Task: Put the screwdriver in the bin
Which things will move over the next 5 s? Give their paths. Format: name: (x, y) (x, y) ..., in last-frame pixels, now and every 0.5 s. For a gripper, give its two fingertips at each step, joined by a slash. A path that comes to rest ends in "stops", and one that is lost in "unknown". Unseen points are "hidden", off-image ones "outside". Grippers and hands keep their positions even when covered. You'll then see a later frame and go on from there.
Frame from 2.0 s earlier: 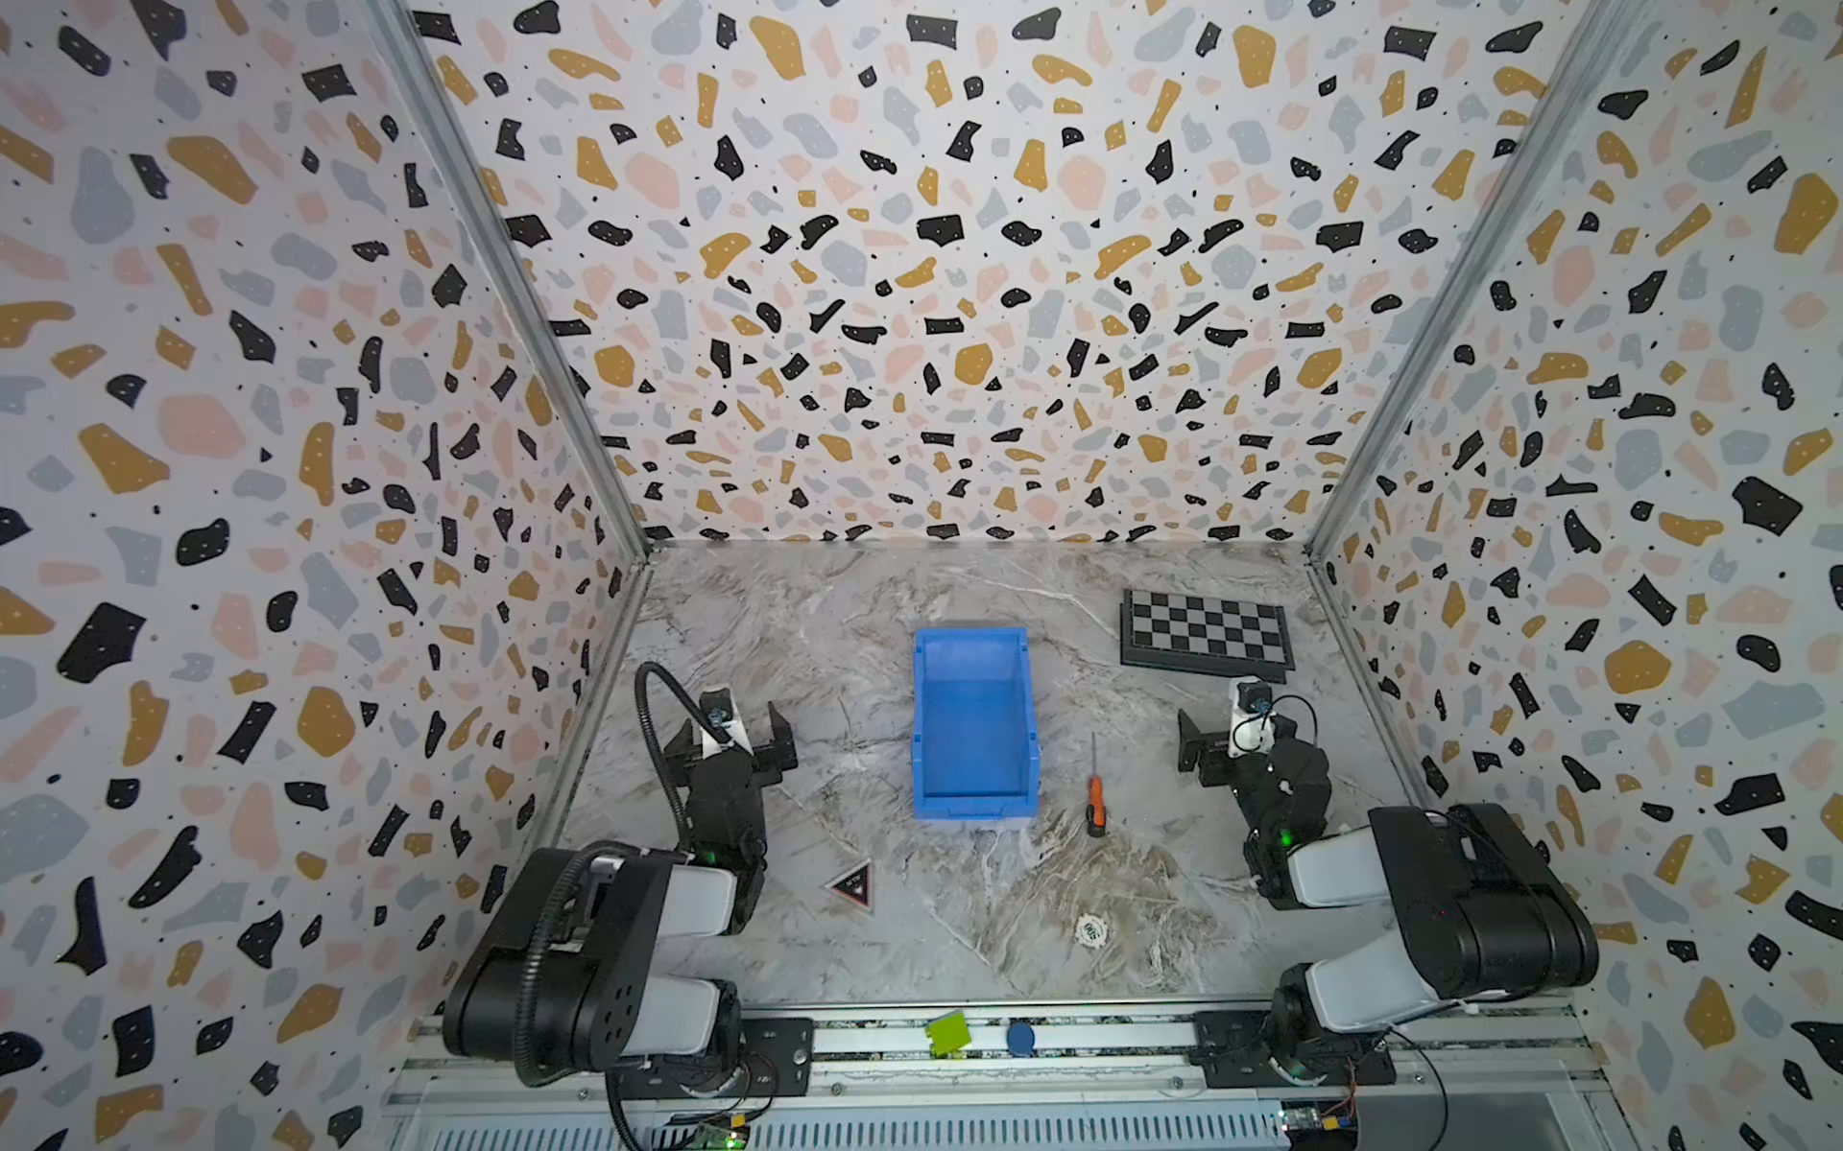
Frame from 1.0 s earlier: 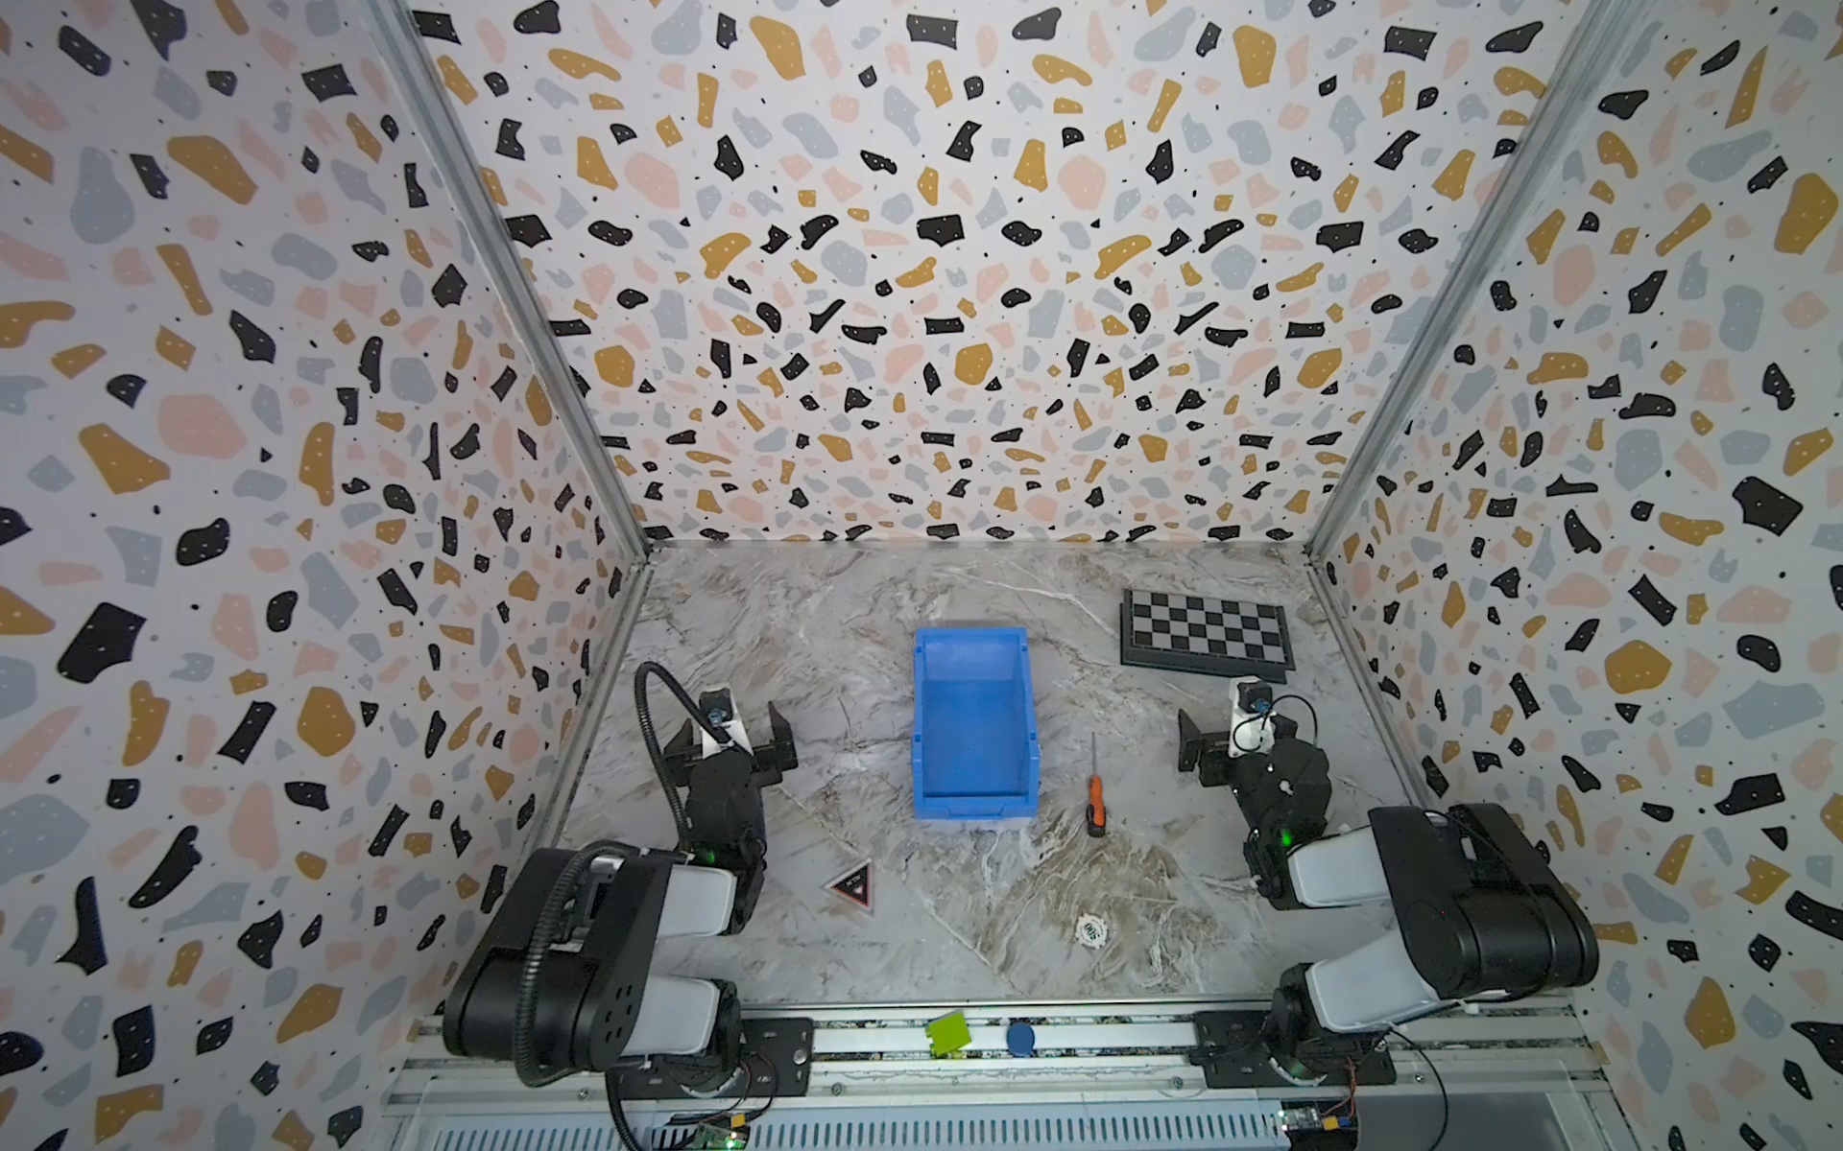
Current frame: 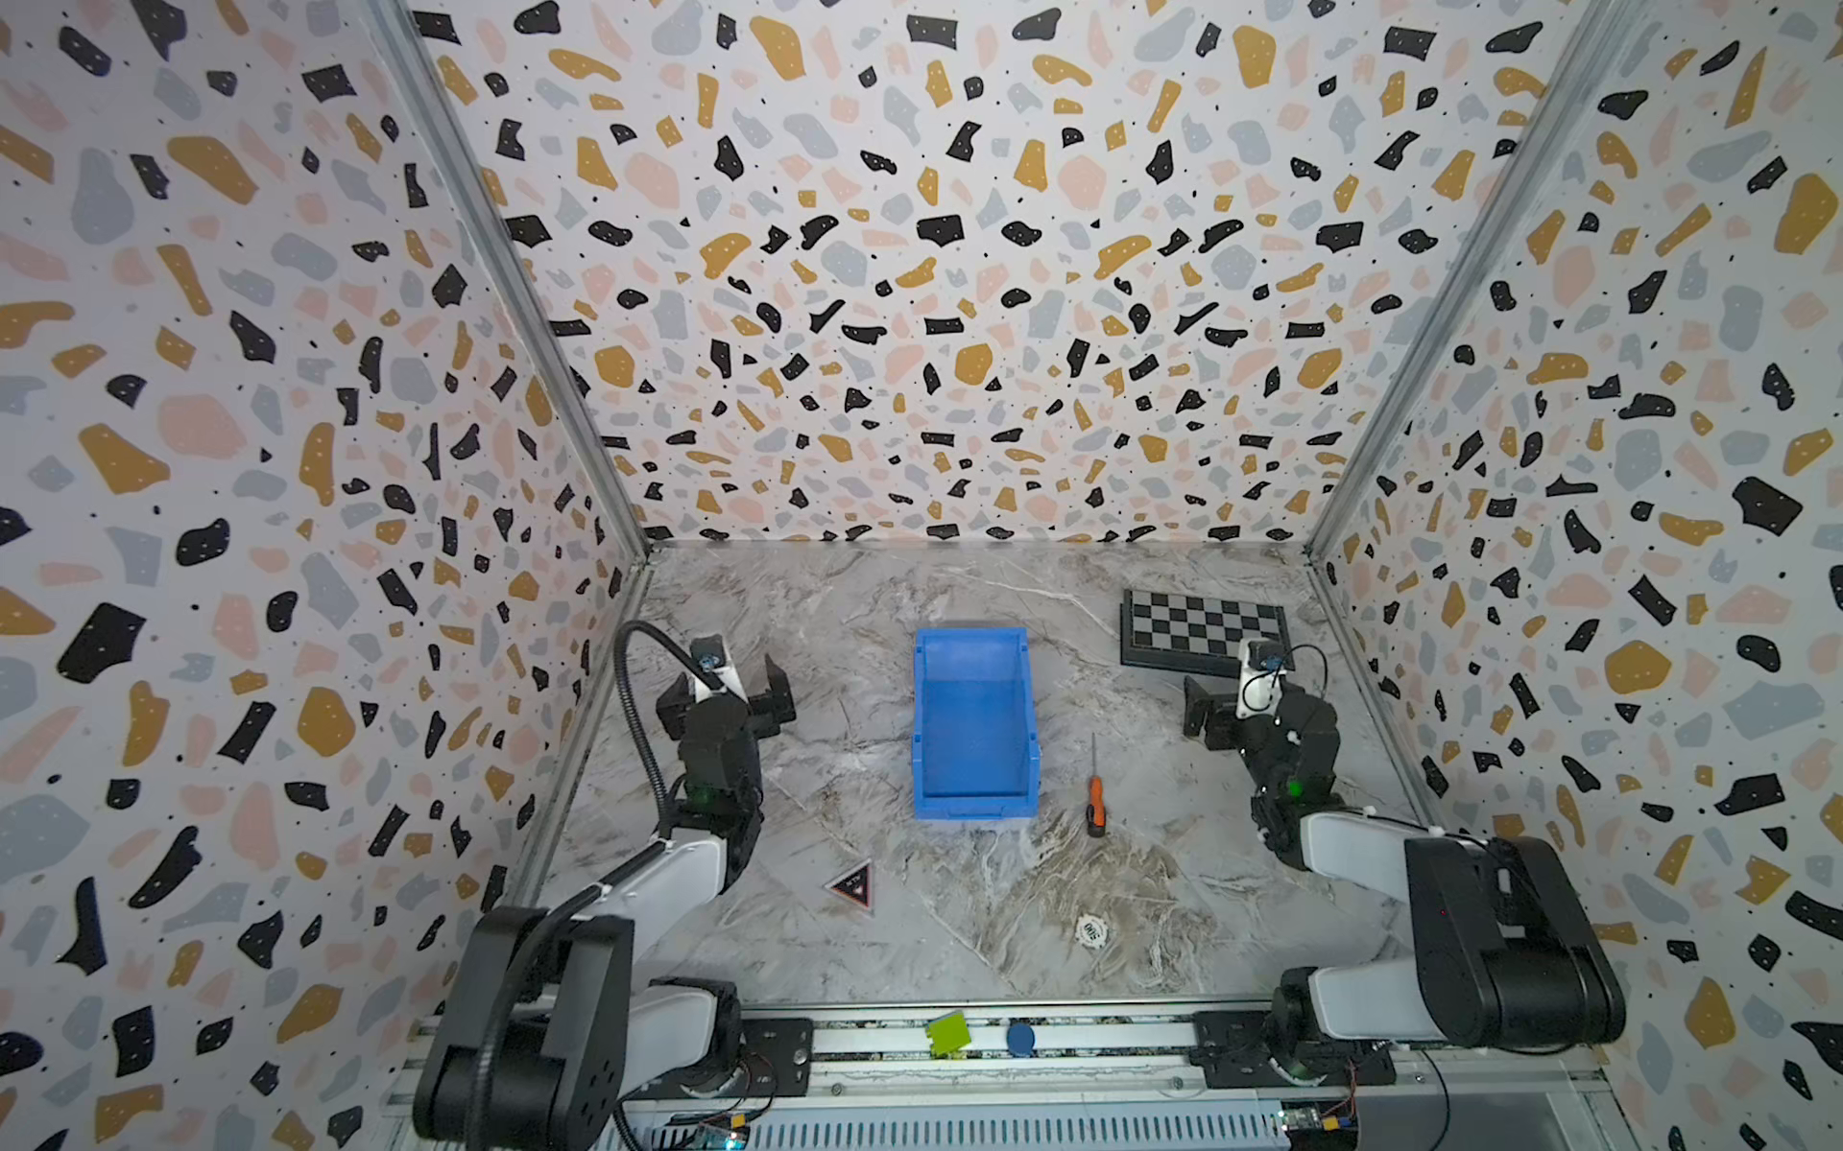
orange and black screwdriver: (1094, 791) (1094, 791) (1094, 791) hidden hidden hidden (1095, 785) (1102, 765) (1109, 722) (1091, 702) (1017, 712)
left gripper: (688, 665)/(769, 653) (699, 608)/(780, 598) (724, 618)/(795, 615) (729, 621)/(797, 620) (721, 619)/(790, 616) stops
right gripper: (1187, 679)/(1264, 676) (1179, 662)/(1249, 661) (1114, 767)/(1167, 764) (1087, 810)/(1126, 807) (1083, 811)/(1112, 808) (1084, 810)/(1109, 807) (1089, 802)/(1112, 799) (1099, 782)/(1122, 778) (1105, 740)/(1128, 734) (1083, 719)/(1106, 713) (1011, 729)/(1034, 721)

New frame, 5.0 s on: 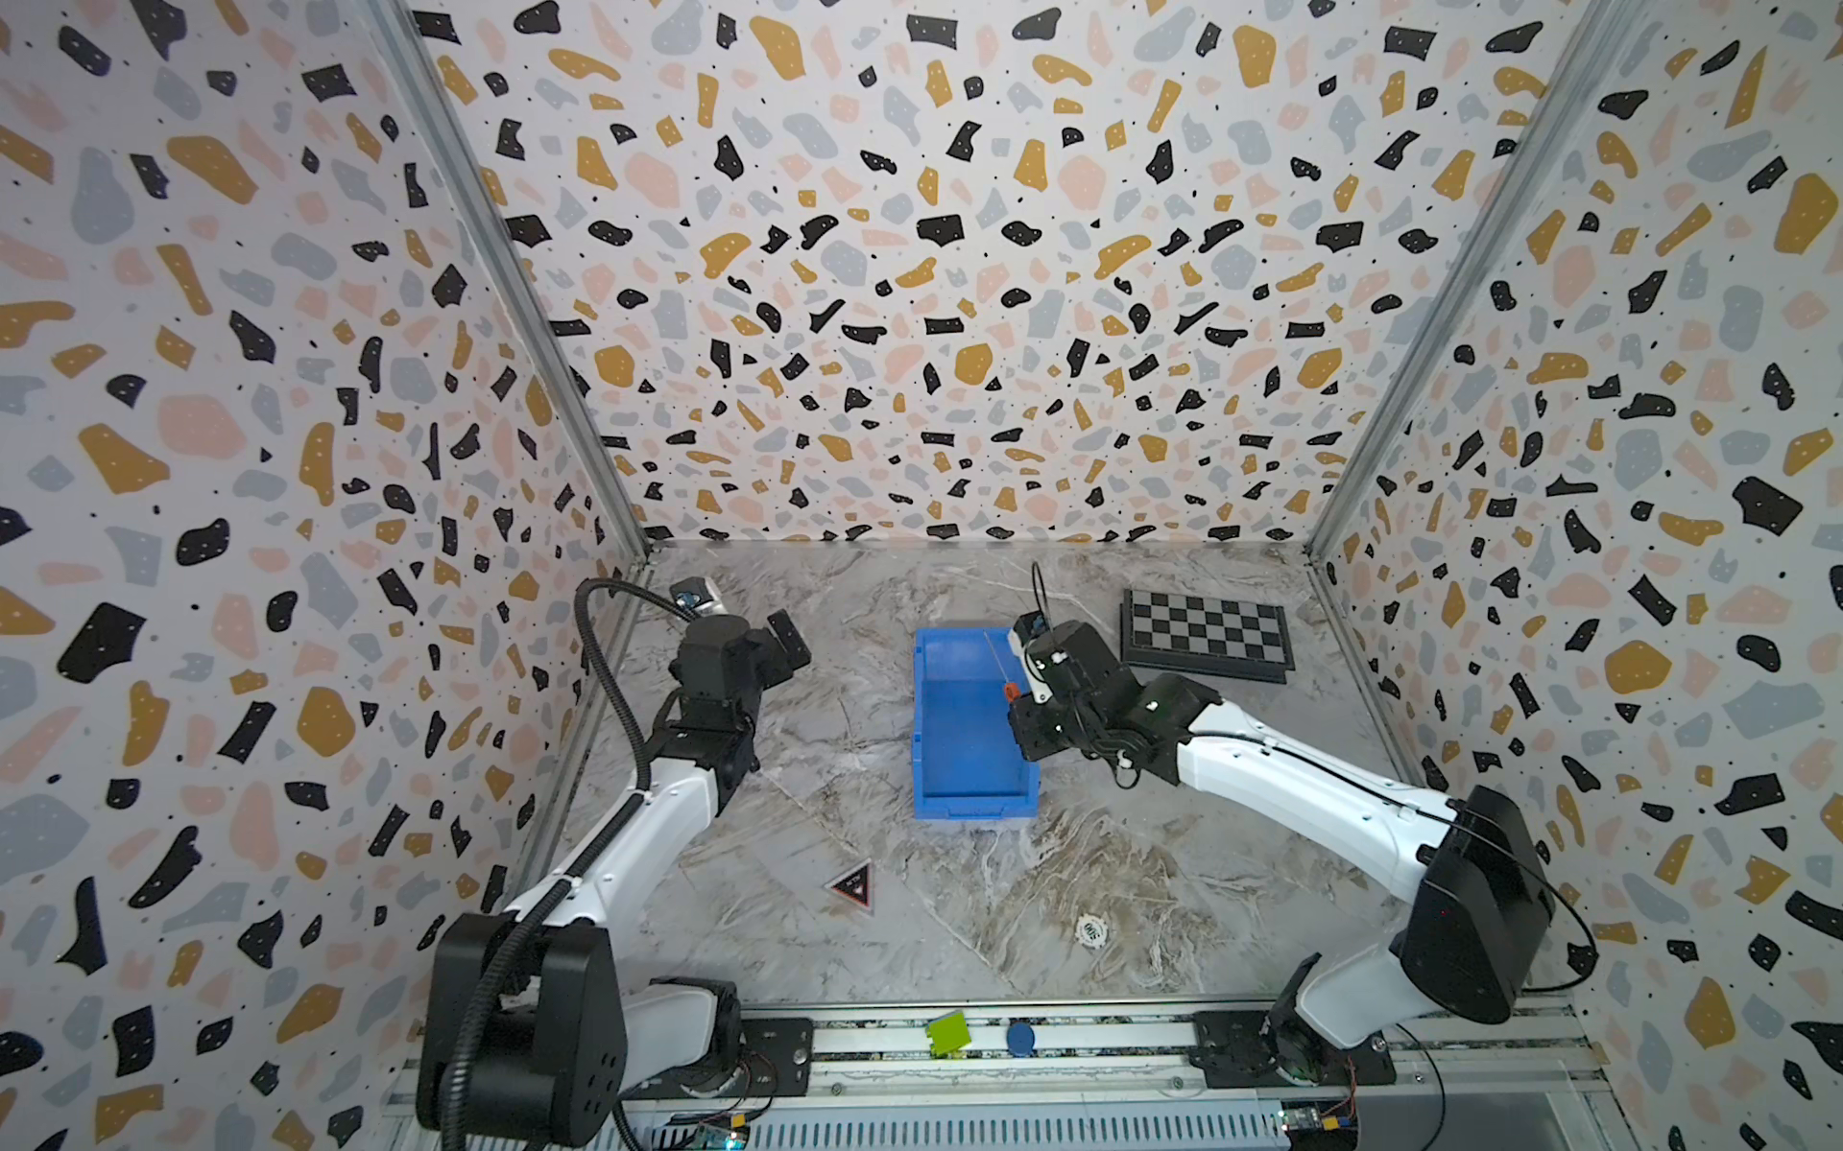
orange and black screwdriver: (1019, 711) (982, 731) (962, 731) (970, 750) stops
left gripper: (711, 616)/(783, 610) (717, 604)/(789, 599) (717, 604)/(789, 596) (717, 604)/(789, 596) (714, 607)/(786, 598) (712, 607)/(784, 599) (704, 607)/(779, 599) (663, 642)/(745, 628) (641, 712)/(727, 689) (664, 722)/(742, 702) (677, 718)/(755, 702)
right gripper: (1014, 728)/(1037, 719) (973, 745)/(996, 737) (953, 745)/(976, 737) (956, 764)/(990, 753) (953, 765)/(993, 754) (969, 707)/(1009, 696) (1044, 666)/(1089, 656) (1153, 683)/(1215, 680) (1209, 685)/(1275, 685) (1193, 701)/(1268, 701) (1186, 708)/(1263, 706)

